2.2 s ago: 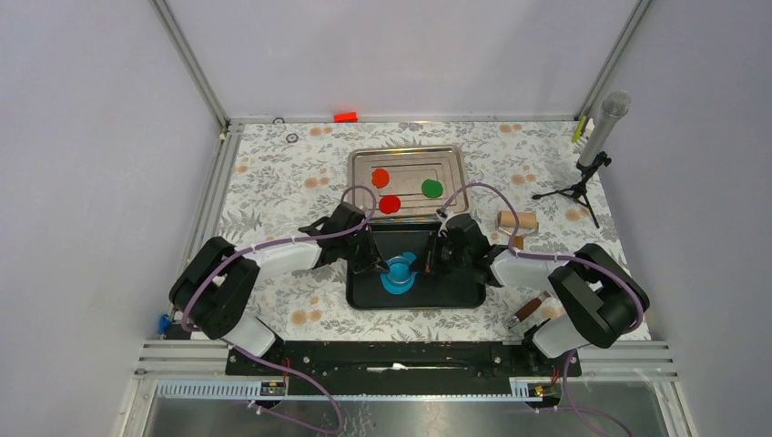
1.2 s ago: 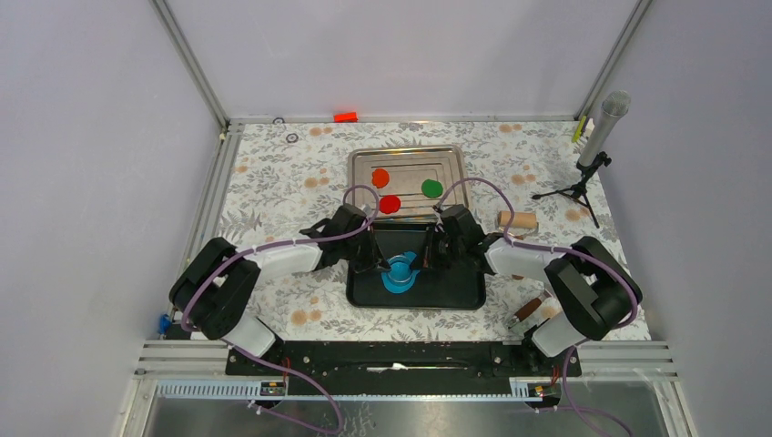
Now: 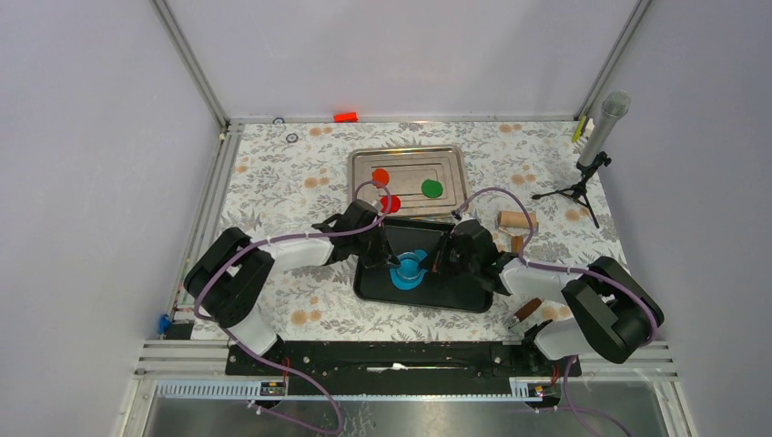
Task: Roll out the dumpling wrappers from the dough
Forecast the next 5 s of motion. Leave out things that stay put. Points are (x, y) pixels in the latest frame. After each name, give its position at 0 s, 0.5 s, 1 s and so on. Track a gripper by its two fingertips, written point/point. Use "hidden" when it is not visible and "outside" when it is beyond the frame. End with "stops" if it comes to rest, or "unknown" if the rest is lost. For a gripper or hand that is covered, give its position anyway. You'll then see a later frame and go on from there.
black tray: (426, 264) (430, 266) (437, 268) (440, 267) (442, 266) (436, 260) (437, 261) (436, 266) stops
blue dough: (409, 270) (413, 271) (421, 272) (424, 270) (426, 269) (420, 264) (420, 265) (420, 269) stops
metal ring cutter: (409, 266) (413, 267) (420, 267) (424, 265) (426, 263) (420, 259) (420, 262) (420, 265) stops
robot's left gripper: (397, 268)/(398, 268) (400, 267)/(400, 267) (411, 267)/(411, 267) (414, 266)/(415, 266) (416, 265)/(417, 265) (410, 261)/(411, 261) (408, 262)/(409, 262) (412, 267)/(412, 267) (402, 269)/(402, 269) (408, 270)/(408, 270) (409, 271)/(409, 271)
robot's right gripper: (422, 267)/(422, 267) (425, 266)/(425, 266) (434, 268)/(434, 268) (437, 266)/(437, 266) (438, 266)/(438, 266) (431, 258)/(431, 258) (431, 260)/(431, 260) (434, 267)/(434, 267) (423, 265)/(423, 265) (430, 270)/(430, 270) (429, 268)/(429, 268)

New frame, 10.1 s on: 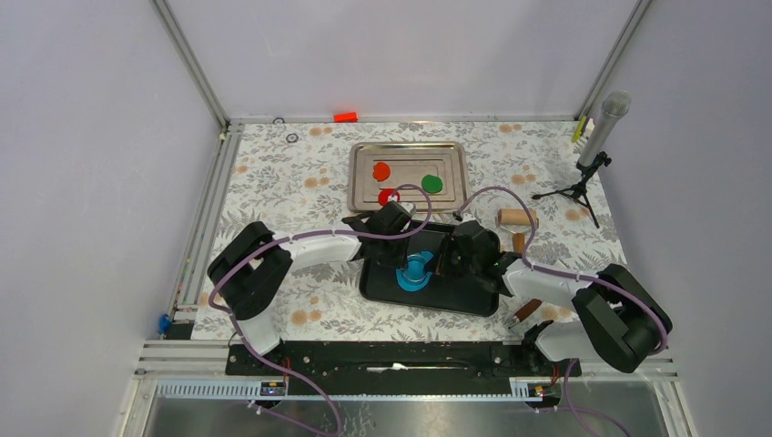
metal ring cutter: (415, 268) (416, 270) (418, 273) (418, 274) (418, 275) (417, 275) (420, 276) (421, 266) (417, 258) (410, 254) (369, 244)
robot's left gripper: (407, 269)/(408, 269) (410, 271)/(411, 271) (410, 274)/(411, 274) (410, 274)/(411, 274) (408, 275)/(412, 276) (405, 278)/(414, 280) (407, 278)/(416, 280) (410, 285)/(419, 288) (411, 269)/(421, 272) (382, 253)/(404, 258) (321, 255)/(347, 248)
robot's right gripper: (427, 267)/(427, 267) (430, 270)/(430, 270) (430, 272)/(430, 272) (430, 273)/(430, 273) (430, 273)/(430, 273) (428, 271)/(428, 271) (431, 273)/(431, 273) (434, 268)/(434, 268) (429, 254)/(429, 254) (426, 256)/(426, 256) (383, 241)/(383, 241)

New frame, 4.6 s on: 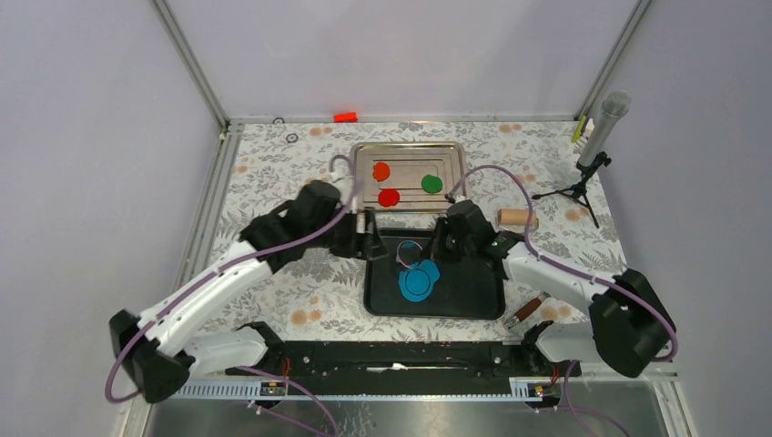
metal ring cutter: (409, 254) (359, 242) (338, 224) (317, 207) (300, 193) stops
robot's left gripper: (364, 247)/(387, 250) (316, 256)/(342, 249) (305, 262)/(333, 251) (287, 270)/(317, 255) (297, 269)/(327, 258) (341, 294)/(366, 288) (356, 297)/(376, 294) (361, 292)/(378, 290) (362, 290)/(380, 288) (366, 289)/(384, 287) (370, 287)/(387, 286)
robot's right gripper: (422, 254)/(422, 254) (373, 237)/(373, 237) (351, 216)/(351, 216) (303, 190)/(324, 191) (367, 204)/(385, 202) (455, 286)/(458, 286) (440, 282)/(443, 284) (436, 276)/(440, 279) (431, 270)/(435, 274) (434, 263)/(438, 266) (439, 256)/(443, 260)

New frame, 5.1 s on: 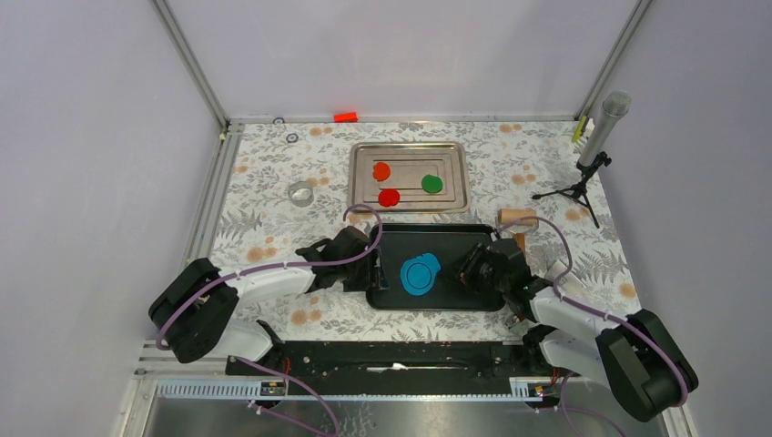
robot's right gripper: (441, 269)/(445, 274) (433, 279)/(439, 286) (429, 271)/(436, 278) (428, 270)/(435, 277) (430, 262)/(436, 270) (428, 253)/(434, 261) (427, 247)/(434, 256) (428, 245)/(434, 254) (428, 241)/(434, 250) (427, 226)/(433, 235) (434, 218)/(443, 226)

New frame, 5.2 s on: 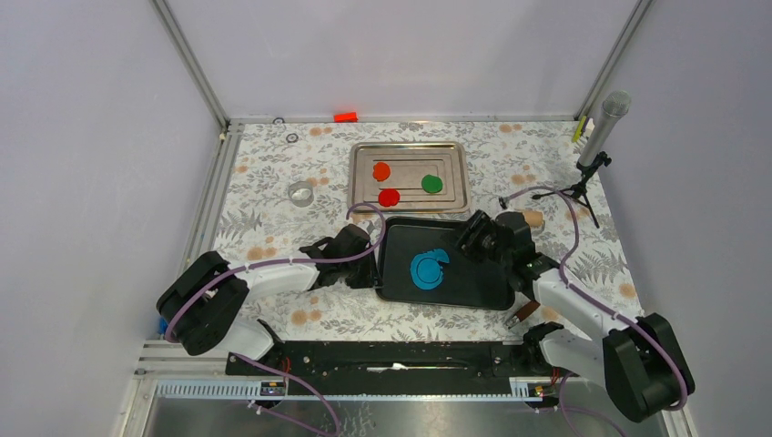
robot's right gripper: (442, 235)/(452, 243) (445, 260)/(455, 274) (439, 245)/(447, 260) (432, 231)/(439, 245) (424, 232)/(430, 245) (432, 204)/(446, 216) (460, 256)/(461, 256) (453, 268)/(453, 268) (440, 259)/(440, 260) (421, 255)/(422, 255) (398, 255)/(398, 255)

